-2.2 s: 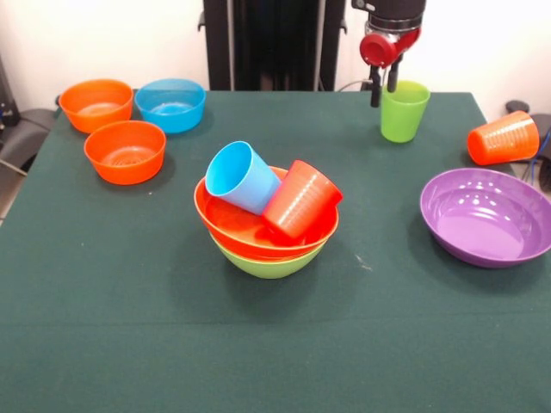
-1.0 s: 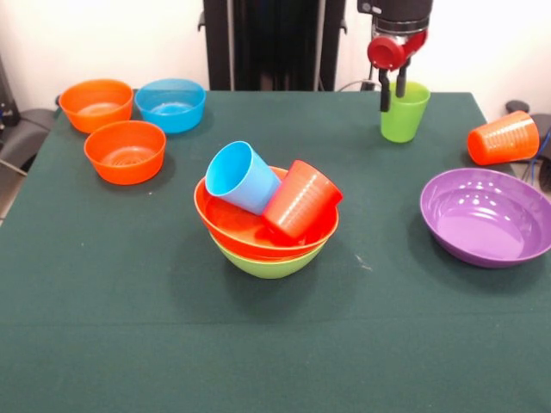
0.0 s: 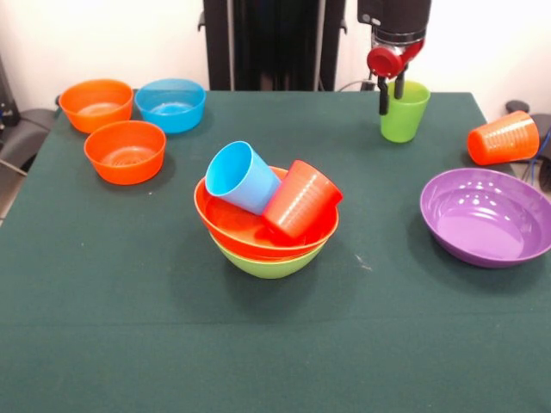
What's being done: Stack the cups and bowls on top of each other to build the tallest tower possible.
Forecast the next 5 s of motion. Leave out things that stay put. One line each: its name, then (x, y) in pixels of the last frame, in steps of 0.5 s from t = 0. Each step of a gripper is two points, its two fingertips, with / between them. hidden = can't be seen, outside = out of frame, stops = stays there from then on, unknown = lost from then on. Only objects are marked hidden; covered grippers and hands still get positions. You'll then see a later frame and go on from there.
green cup: (404, 111) (404, 111) (405, 111) (405, 111) (405, 103) (406, 103) (390, 98) (377, 86) (378, 66) (379, 56) (366, 54)
gripper: (400, 98)/(389, 109) (399, 99)/(389, 111) (401, 100)/(390, 112) (400, 101)/(391, 111) (398, 107)/(398, 107) (400, 107)/(400, 107) (382, 99)/(382, 99) (366, 84)/(366, 84) (366, 61)/(366, 61) (368, 51)/(368, 51) (350, 49)/(350, 49)

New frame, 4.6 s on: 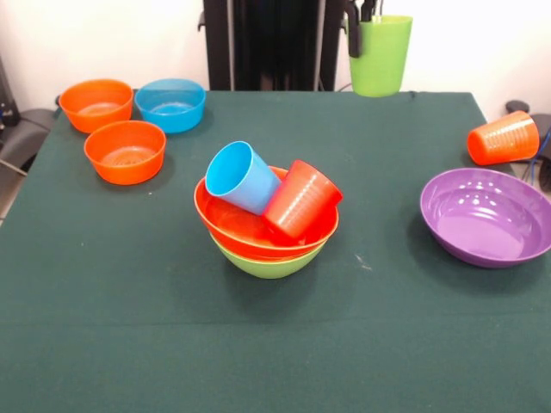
green cup: (379, 55) (363, 53) (349, 52) (333, 70) (313, 84) (292, 90) (289, 97) (283, 118) (283, 133) (288, 146) (280, 160)
gripper: (367, 51)/(367, 51) (349, 49)/(349, 49) (330, 46)/(330, 46) (312, 64)/(312, 64) (292, 78)/(292, 78) (270, 80)/(270, 80) (267, 87)/(267, 87) (262, 110)/(262, 110) (260, 128)/(260, 128) (265, 143)/(265, 143) (261, 156)/(261, 156)

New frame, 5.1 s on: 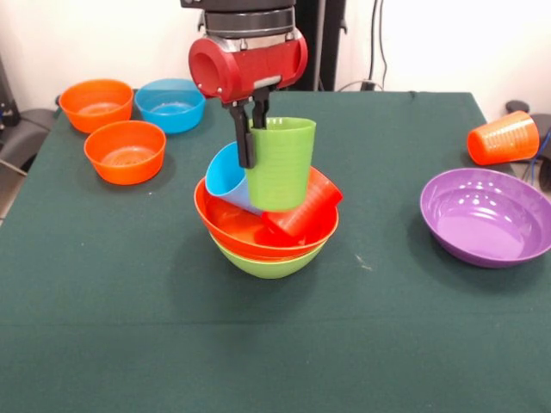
green cup: (279, 163) (276, 173) (280, 182) (279, 189) (280, 192) (282, 195) (282, 196) (283, 199) (287, 202) (292, 204) (293, 204)
gripper: (260, 159)/(260, 159) (257, 171)/(257, 171) (261, 182)/(261, 182) (259, 189)/(259, 189) (259, 192)/(259, 192) (263, 197)/(263, 197) (263, 197)/(263, 197) (262, 198)/(262, 198) (269, 206)/(269, 206) stops

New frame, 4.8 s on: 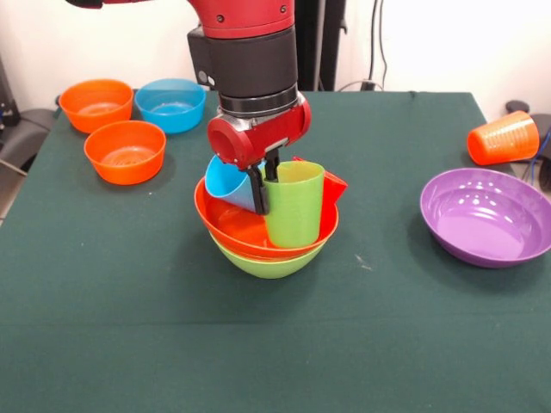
green cup: (293, 204) (293, 203) (294, 202) (290, 198) (285, 195) (284, 196) (279, 210) stops
gripper: (274, 207)/(274, 207) (274, 207)/(274, 207) (275, 206)/(275, 206) (271, 201)/(271, 201) (265, 201)/(265, 201) (266, 201)/(266, 201) (273, 198)/(263, 205) (279, 187)/(255, 204) (276, 186)/(251, 203) (266, 170)/(239, 187) (265, 111)/(236, 126)

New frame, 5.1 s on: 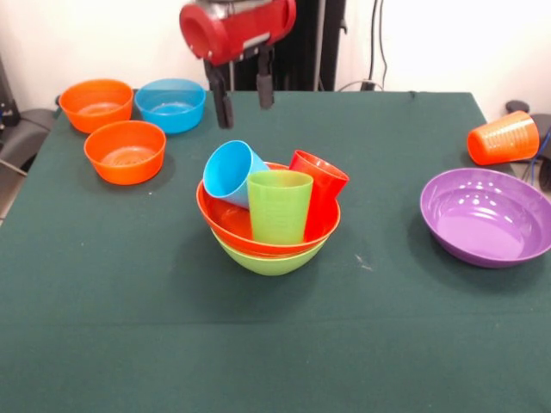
gripper: (266, 109)/(237, 124) (269, 85)/(240, 99) (260, 87)/(231, 102) (241, 92)/(214, 106) (212, 98)/(189, 114) (183, 91)/(162, 110) (177, 85)/(157, 104) (172, 97)/(152, 117) (154, 118)/(133, 137) (166, 109)/(146, 128) (157, 74)/(137, 92)

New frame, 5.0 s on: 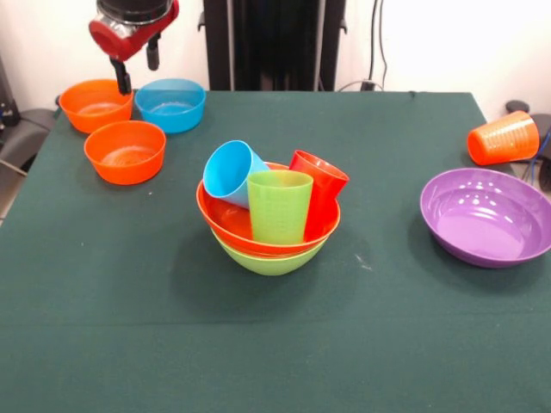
gripper: (155, 71)/(135, 89) (152, 62)/(132, 79) (154, 62)/(135, 80) (172, 76)/(153, 94) (187, 88)/(169, 106) (203, 93)/(186, 113) (206, 94)/(189, 113) (214, 99)/(197, 118) (208, 115)/(189, 133) (201, 126)/(182, 142) (218, 142)/(200, 158)

